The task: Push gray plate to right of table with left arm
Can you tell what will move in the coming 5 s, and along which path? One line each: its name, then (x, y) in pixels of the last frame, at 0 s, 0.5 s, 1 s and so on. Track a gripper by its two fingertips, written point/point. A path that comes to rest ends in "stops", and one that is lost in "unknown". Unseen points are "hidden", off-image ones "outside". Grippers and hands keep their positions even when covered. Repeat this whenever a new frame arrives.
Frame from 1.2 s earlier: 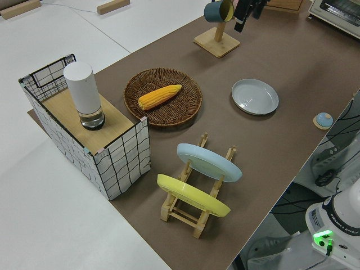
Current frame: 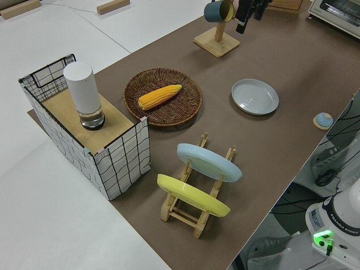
gray plate: (255, 97) (255, 97) (255, 97) (255, 97) (255, 97) (255, 97) (255, 97) (256, 96) (261, 92) (271, 85) (280, 78)
black robot gripper: (240, 33)/(257, 20) (234, 52)/(251, 39) (229, 72)/(245, 58) (226, 90)/(241, 77) (229, 106)/(243, 92) (233, 112)/(245, 101) (239, 113)/(247, 105) (243, 111)/(247, 107) (250, 105)/(253, 103) (261, 98)/(263, 95) (271, 90)/(273, 88)

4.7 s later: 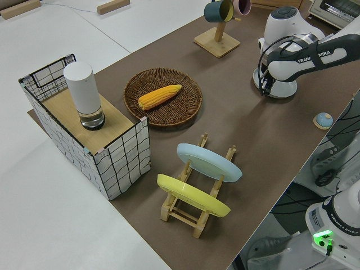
gray plate: (275, 82) (284, 74) (292, 67) (296, 63) (298, 61) stops
black robot gripper: (266, 94)/(268, 92) (275, 86)/(277, 84) (284, 78)/(286, 76) (289, 75)/(292, 71) (290, 73)/(295, 68) (292, 72)/(299, 65) (271, 68)/(281, 59) (248, 64)/(262, 52) (242, 48)/(258, 35) (238, 30)/(255, 19) (245, 24)/(264, 12)

